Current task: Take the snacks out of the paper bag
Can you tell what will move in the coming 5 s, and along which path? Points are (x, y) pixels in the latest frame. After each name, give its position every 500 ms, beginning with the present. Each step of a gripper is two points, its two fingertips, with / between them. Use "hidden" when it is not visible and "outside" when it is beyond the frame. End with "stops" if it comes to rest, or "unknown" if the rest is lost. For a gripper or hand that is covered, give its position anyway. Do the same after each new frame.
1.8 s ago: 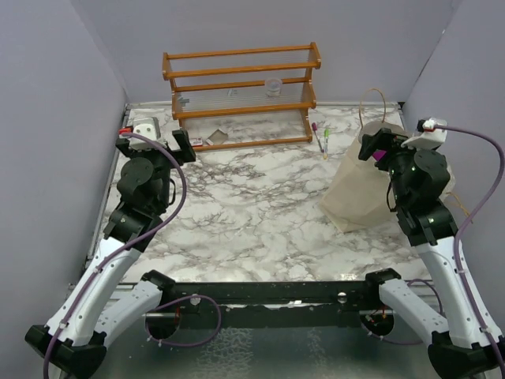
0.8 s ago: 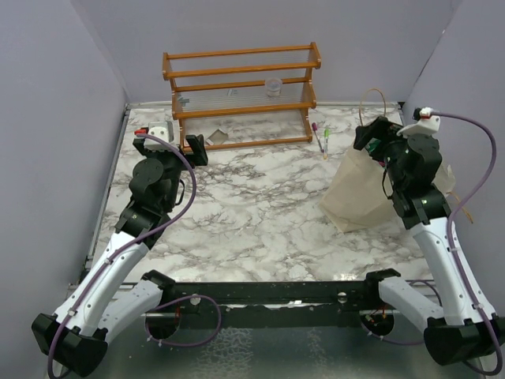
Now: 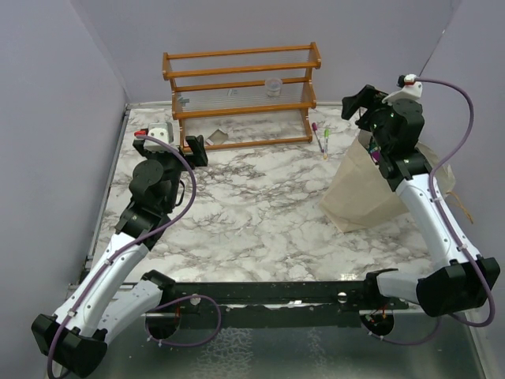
paper bag: (383, 180) (383, 180) (369, 180) (349, 173) (335, 169) stops
purple snack pouch: (380, 159) (377, 157) (365, 156) (339, 153) (322, 152) (322, 152) (322, 152) (322, 152) (322, 152) (321, 152) (311, 153)
green chip bag: (373, 148) (371, 148) (354, 148) (327, 150) (308, 151) (308, 151) (308, 151) (308, 151) (308, 151) (306, 151) (297, 158)
right gripper: (344, 118)/(368, 87) (341, 115)/(341, 102) (310, 125)/(309, 122) (273, 142)/(272, 139) (267, 157)/(260, 147) (321, 158)/(320, 131) (367, 141)/(386, 109) (390, 132)/(422, 106) (397, 133)/(417, 116) (400, 132)/(401, 123) (397, 117)/(397, 111)

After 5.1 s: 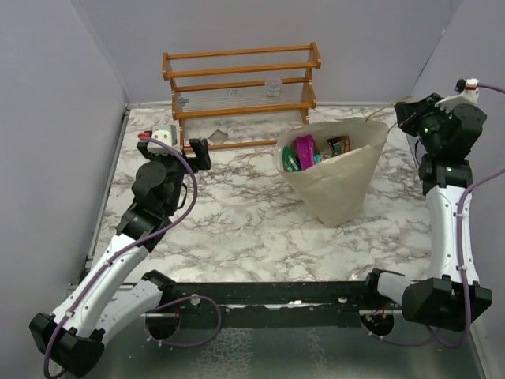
paper bag: (334, 166) (347, 180) (333, 186) (330, 189) (330, 189) (330, 189) (330, 189) (330, 189) (332, 188) (338, 178) (338, 176)
purple snack pouch: (307, 155) (326, 186) (301, 182) (299, 182) (299, 182) (300, 183) (300, 184) (301, 185) (299, 182) (297, 168) (286, 143)
brown snack bag: (339, 149) (355, 156) (336, 162) (330, 166) (330, 166) (330, 166) (330, 166) (329, 166) (332, 166) (340, 163) (344, 167)
green chip bag: (293, 162) (321, 199) (293, 188) hidden hidden hidden hidden hidden hidden (310, 192) (307, 186)
teal candy packet: (322, 160) (346, 178) (321, 181) (318, 184) (318, 184) (318, 184) (318, 184) (318, 185) (320, 185) (331, 181) (329, 185)
left gripper: (141, 144)/(199, 141) (143, 144)/(200, 141) (208, 147)/(241, 155) (283, 176)/(300, 189) (290, 170)/(302, 188) (297, 174)/(304, 188) (303, 174)/(306, 187) (305, 174)/(306, 184) (297, 171)/(298, 177) (290, 158)/(291, 163) (272, 133)/(274, 138)
right gripper: (396, 110)/(395, 105) (366, 115)/(365, 111) (345, 127)/(344, 124) (342, 142)/(341, 139) (344, 143)/(343, 140) (343, 143)/(342, 140) (342, 144)/(342, 141) (342, 146)/(341, 143) (351, 139)/(350, 136) (376, 127)/(375, 123) (374, 131)/(374, 128)

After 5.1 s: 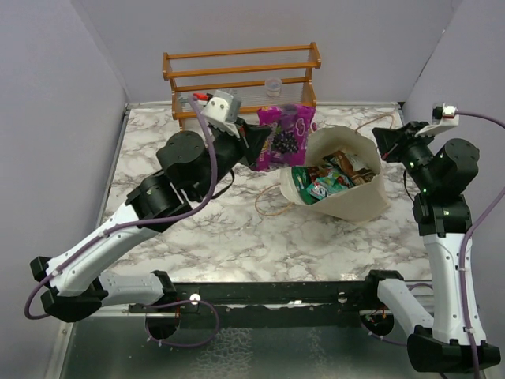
paper bag: (338, 175) (338, 175) (338, 175) (337, 176) (332, 180) (331, 181) (330, 185) (330, 186) (330, 187) stops
purple snack pouch: (284, 137) (221, 149) (226, 171) (218, 169) (214, 178) stops
brown snack bag: (345, 167) (345, 167) (345, 168) (345, 169) (342, 173) (342, 174) (339, 174) (337, 174) (335, 174) (335, 174) (330, 174)
green chip bag: (306, 185) (306, 185) (305, 186) (305, 187) (303, 190) (302, 190) (304, 198) (304, 199) (304, 199) (304, 197) (299, 202)
teal candy packet: (328, 186) (328, 186) (327, 187) (327, 188) (325, 190) (324, 191) (324, 195) (320, 196) (319, 196) (319, 194) (313, 199)
left gripper: (268, 128)/(270, 133) (221, 131)/(224, 133) (219, 155)/(222, 159) (208, 150)/(212, 156) (215, 124)/(229, 148) (256, 136)/(276, 160) (306, 159)/(323, 183) (320, 159)/(329, 177) (325, 160)/(331, 174) (327, 162)/(331, 169) (318, 157)/(321, 161)
right gripper: (374, 132)/(373, 129) (371, 133)/(370, 130) (370, 133)/(369, 130) (367, 135)/(366, 132) (345, 149)/(345, 146) (340, 152)/(339, 149) (341, 153)/(340, 149) (338, 153)/(337, 150) (335, 152)/(335, 149) (336, 152)/(335, 149) (343, 151)/(343, 148)

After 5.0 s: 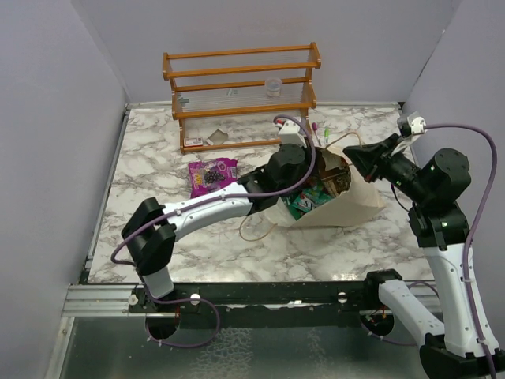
brown snack bag: (330, 174) (311, 178) (279, 169) (236, 153) (231, 158) (232, 166) (229, 177) (232, 172) stops
teal candy packet: (312, 200) (316, 199) (322, 195) stops
red snack packet: hidden (342, 176) (341, 177) (341, 178) (341, 178) (341, 178) (341, 178) (338, 181) (335, 184) stops
left gripper: (317, 156)/(320, 160) (301, 151)/(303, 154) (272, 139)/(274, 142) (226, 122)/(230, 124) (221, 128)/(224, 130) (219, 140)/(222, 143) (201, 167)/(206, 165) (194, 163)/(211, 160) (237, 160)/(254, 169) (287, 170)/(302, 194) (312, 178)/(316, 199)
right gripper: (344, 151)/(343, 148) (353, 149)/(352, 146) (355, 150)/(355, 147) (357, 152)/(356, 148) (357, 152)/(356, 148) (357, 151)/(357, 148) (356, 151)/(356, 148) (352, 154)/(351, 151) (344, 163)/(343, 160) (339, 165)/(339, 161) (340, 165)/(339, 162)

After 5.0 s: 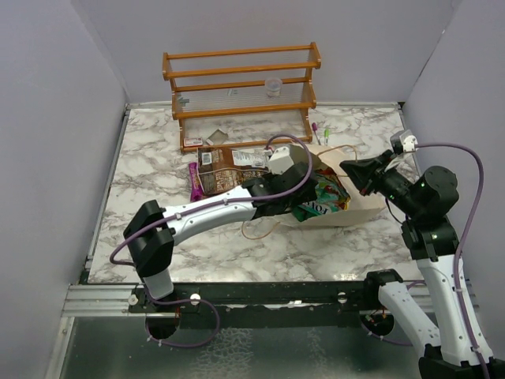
paper bag: (325, 188) (325, 188) (326, 188) (327, 187) (328, 188) (330, 188) (331, 188) (333, 188) (335, 187) (337, 185) (334, 183)
green chip bag: (304, 201) (304, 201) (305, 199) (304, 196) (302, 194) (305, 192) (307, 189) (309, 187) (311, 184) (307, 185) (302, 185)
teal candy packet: (323, 199) (323, 199) (322, 197) (323, 193) (321, 193) (323, 191) (325, 189) (327, 187) (329, 185) (326, 188) (322, 191)
red snack packet: (334, 186) (334, 185) (333, 184) (334, 182) (333, 181) (335, 180) (337, 179) (339, 178) (342, 178) (343, 183) (327, 179)
left gripper: (312, 178)/(316, 199) (318, 182)/(316, 201) (322, 183)/(317, 200) (318, 181)/(315, 193) (296, 178)/(296, 188) (303, 175)/(303, 187) (311, 172)/(310, 186) (319, 169)/(317, 185) (320, 168)/(318, 181) (313, 165)/(313, 171) (303, 165)/(303, 170)
right gripper: (340, 165)/(339, 162) (340, 165)/(339, 162) (340, 165)/(340, 162) (342, 165)/(341, 162) (343, 165)/(342, 162) (344, 166)/(343, 162) (344, 166)/(343, 163) (344, 167)/(343, 163) (345, 167)/(344, 163) (349, 168)/(348, 165) (356, 164)/(355, 160)

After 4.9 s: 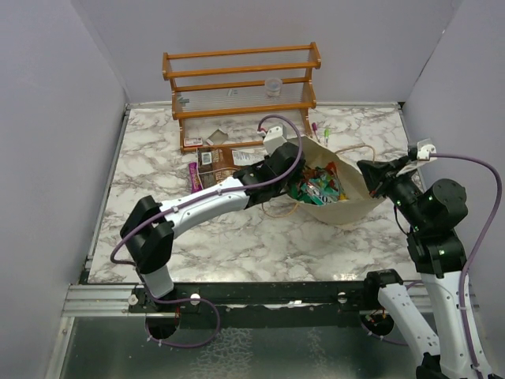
paper bag: (334, 184) (333, 178) (336, 174) (335, 174) (335, 174) (335, 174) (333, 177) (332, 177) (335, 175) (336, 177) (336, 181)
green chip bag: (302, 186) (301, 182) (292, 156) (263, 127) (229, 119) (227, 141) (243, 155) (237, 168) (230, 171) stops
red snack packet: (327, 178) (327, 179) (325, 179) (320, 179) (317, 179) (317, 179) (316, 180) (316, 180) (317, 179) (322, 176) (326, 172)
left gripper: (303, 166)/(303, 171) (305, 161)/(305, 167) (294, 133)/(294, 138) (256, 105)/(256, 110) (218, 95)/(219, 100) (223, 116)/(226, 120) (239, 127)/(240, 132) (219, 144)/(219, 148) (199, 158)/(199, 162) (203, 151)/(205, 163) (207, 143)/(213, 163)
right gripper: (357, 164)/(357, 161) (347, 161)/(346, 158) (352, 152)/(351, 149) (355, 153)/(354, 150) (357, 155)/(356, 151) (357, 157)/(356, 154) (358, 159)/(357, 156) (357, 161)/(357, 158) (355, 161)/(354, 158) (348, 153)/(347, 150) (341, 144)/(340, 141)

